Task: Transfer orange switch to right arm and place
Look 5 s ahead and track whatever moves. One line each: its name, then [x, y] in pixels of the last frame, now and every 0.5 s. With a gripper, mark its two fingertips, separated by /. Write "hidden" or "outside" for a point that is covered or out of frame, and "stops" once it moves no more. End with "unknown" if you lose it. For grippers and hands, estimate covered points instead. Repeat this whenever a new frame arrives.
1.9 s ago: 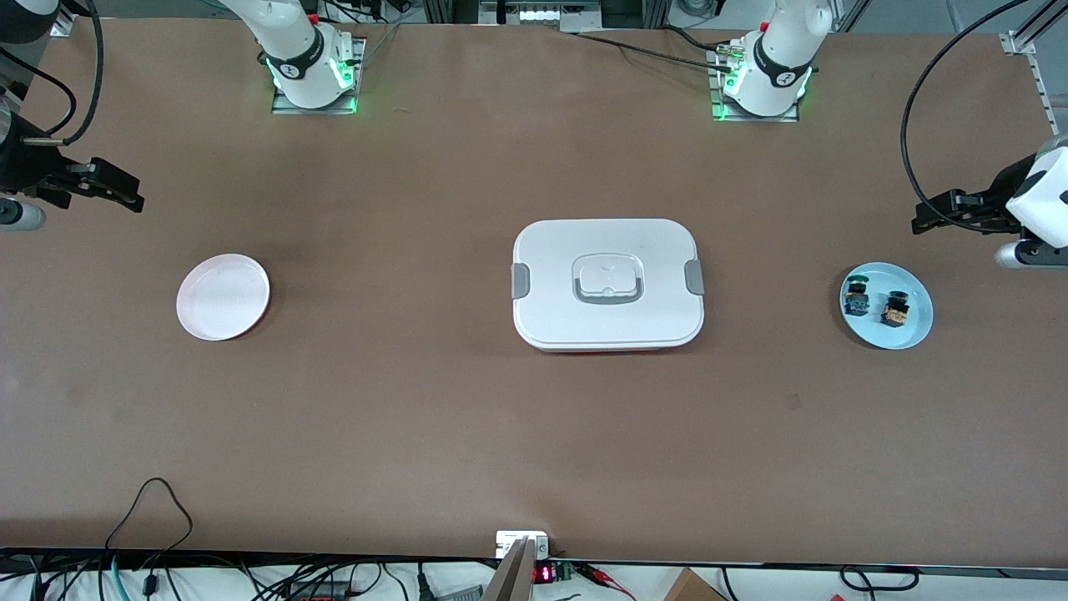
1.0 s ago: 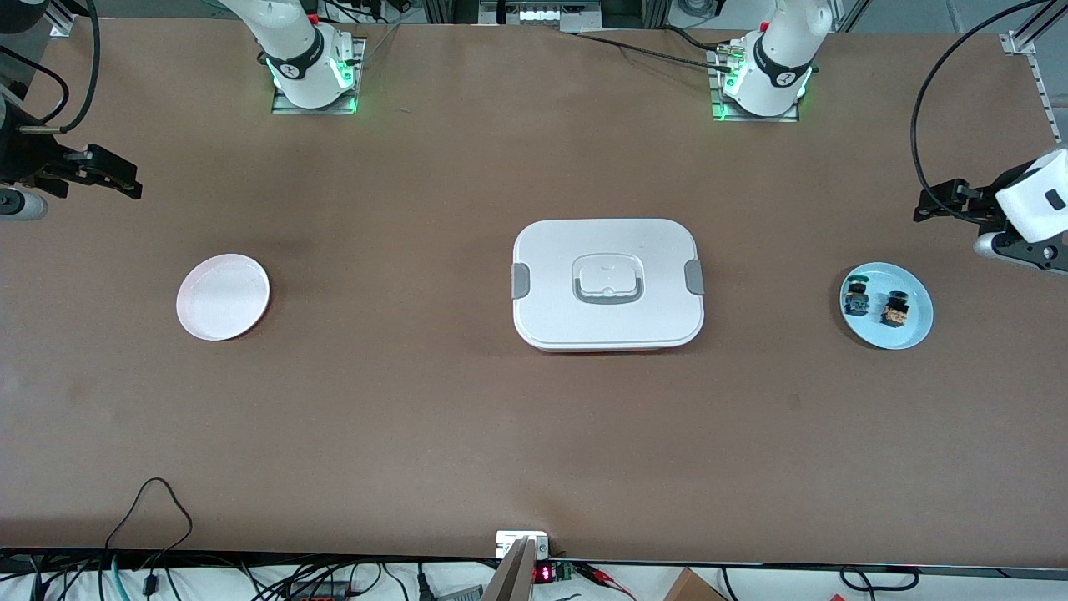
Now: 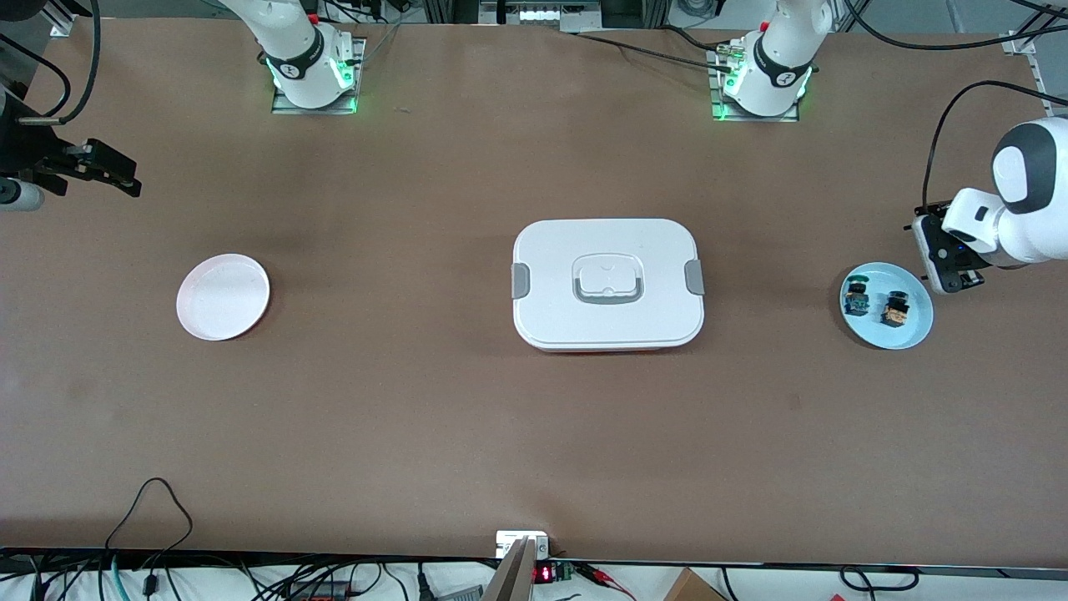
orange and black switch: [896, 309] [896, 309] [896, 309] [896, 309] [896, 309] [896, 309] [897, 309] [896, 300] [886, 270] [834, 237] [752, 197]
robot's left gripper: [910, 230]/[925, 275] [915, 248]/[914, 292] [916, 264]/[911, 306] [910, 274]/[904, 315] [904, 287]/[898, 328] [903, 289]/[898, 329] [896, 294]/[893, 326] [902, 293]/[900, 324] [897, 258]/[892, 293] [836, 216]/[821, 254] [779, 177]/[762, 221]

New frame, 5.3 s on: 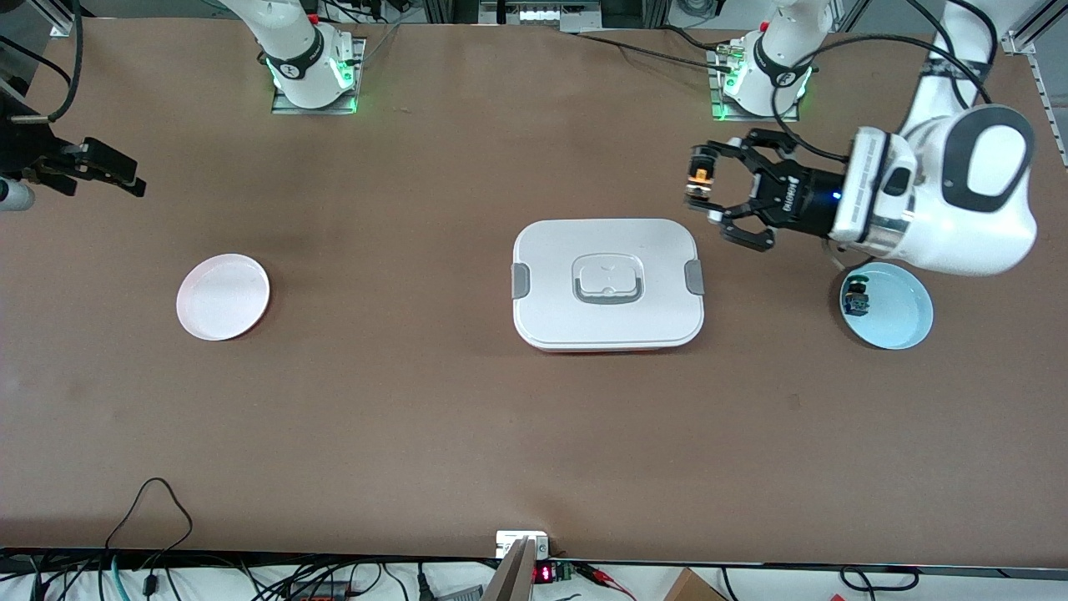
orange and black switch: [701, 170] [684, 160] [686, 162] [686, 162] [685, 160] [684, 159] [684, 159] [684, 159] [681, 155] [662, 153] [651, 155]
robot's left gripper: [707, 151]/[694, 201] [688, 137]/[677, 190] [689, 138]/[678, 191] [689, 137]/[678, 190] [688, 135]/[677, 189] [687, 134]/[676, 188] [687, 134]/[676, 188] [687, 134]/[676, 188] [685, 131]/[674, 185] [660, 131]/[650, 186] [652, 132]/[643, 187]
robot's right gripper: [75, 189]/[139, 191] [167, 189]/[212, 177] [286, 181]/[316, 156] [386, 191]/[398, 170] [517, 193]/[521, 190] [575, 180]/[577, 187] [611, 166]/[619, 171] [629, 169]/[639, 168] [641, 169]/[651, 165] stops

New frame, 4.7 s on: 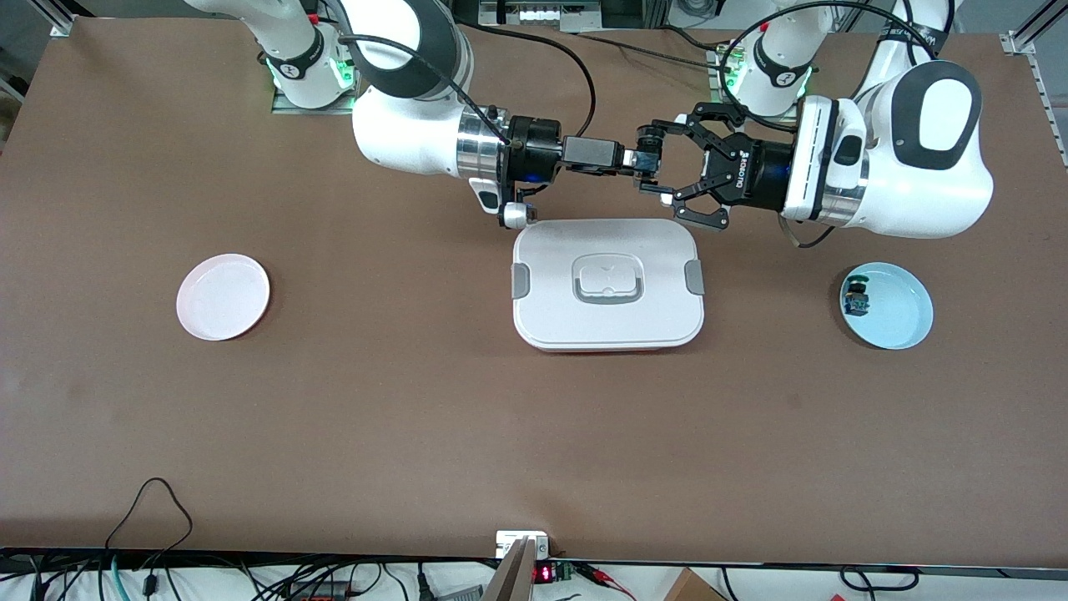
orange and black switch: [649, 154] [652, 155] [654, 155] [654, 156] [654, 157] [650, 161] [641, 171] [629, 175] [593, 189] [525, 207] [441, 212]
robot's left gripper: [650, 130]/[641, 185] [653, 132]/[643, 187] [653, 132]/[644, 187] [654, 132]/[645, 188] [687, 129]/[675, 203] [784, 148]/[774, 217] [942, 166]/[947, 227] [989, 173]/[1027, 225] [921, 143]/[982, 177] [891, 143]/[953, 175] [900, 149]/[961, 181]
robot's right gripper: [648, 168]/[658, 162] [649, 168]/[658, 162] [663, 164]/[669, 159] [663, 164]/[669, 158] [664, 164]/[670, 158] [661, 167]/[667, 161] [651, 179]/[657, 172] [639, 184]/[645, 177] [604, 197]/[608, 190] [542, 213]/[543, 207] [453, 214]/[454, 208]

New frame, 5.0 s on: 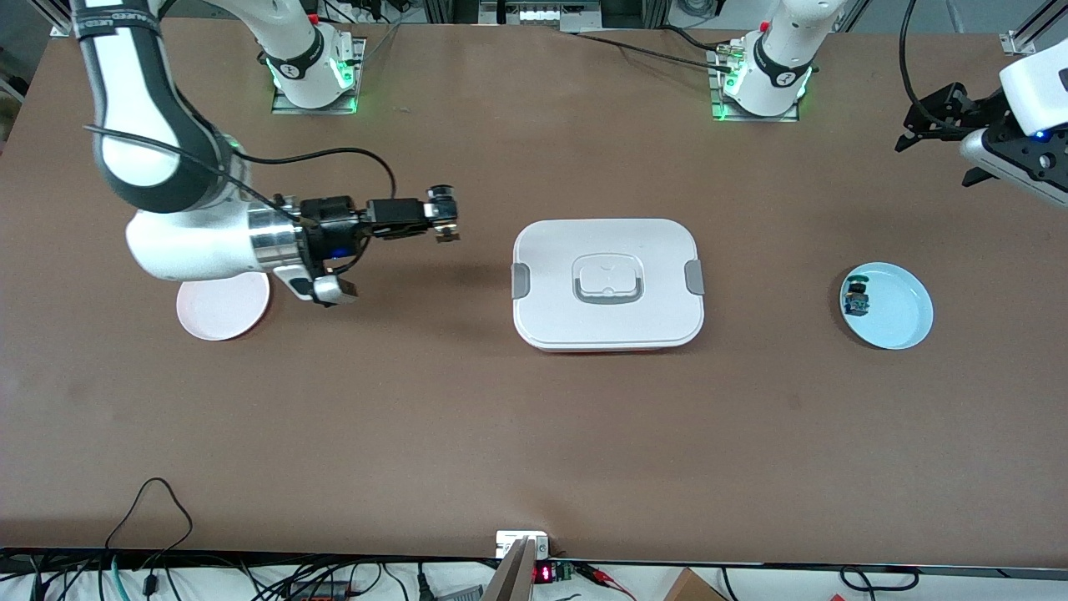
orange and black switch: [442, 212] [379, 204] [288, 207] [229, 229] hidden hidden hidden hidden [224, 296] stops
robot's left gripper: [900, 148]/[961, 180] [901, 171]/[967, 204] [930, 190]/[1001, 219] [913, 190]/[980, 218] [916, 194]/[985, 215] [903, 201]/[971, 204] [895, 203]/[960, 199] [887, 208]/[951, 204] [878, 208]/[941, 205] [886, 209]/[949, 206] [887, 211]/[950, 207]
robot's right gripper: [455, 215]/[456, 208] [387, 207]/[398, 200] [282, 211]/[299, 202] [222, 260]/[239, 243] [192, 286]/[204, 266] [192, 304]/[202, 285] [212, 306]/[221, 287] [213, 311]/[225, 284] [198, 312]/[225, 275] [185, 272]/[227, 246] [161, 255]/[214, 247]

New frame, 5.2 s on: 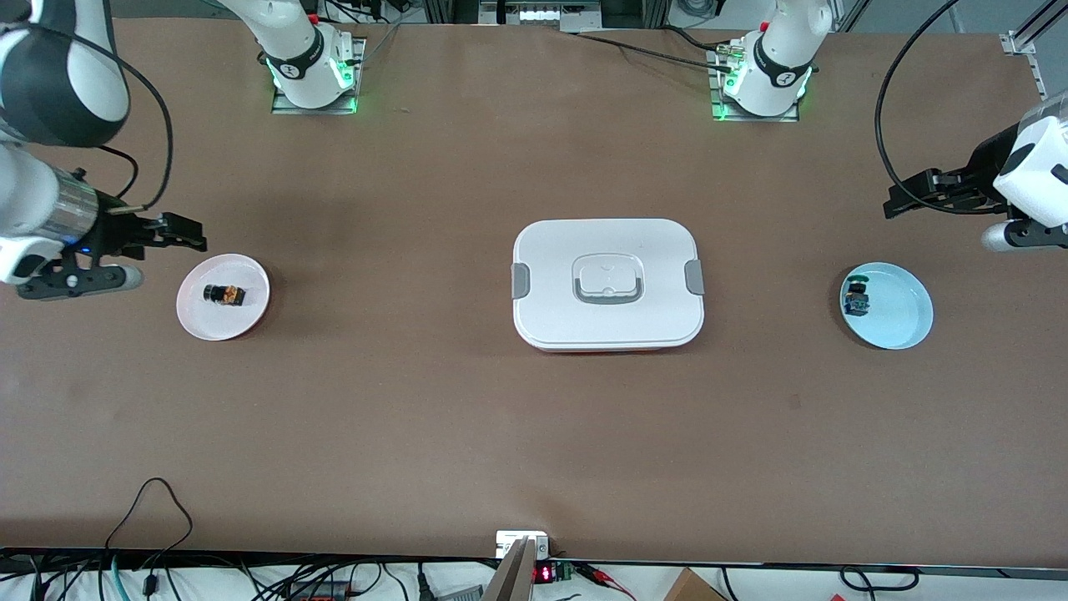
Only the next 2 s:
robot's right gripper: [144, 253]/[201, 245] [84, 237]/[147, 239] [88, 222]/[155, 223] stops

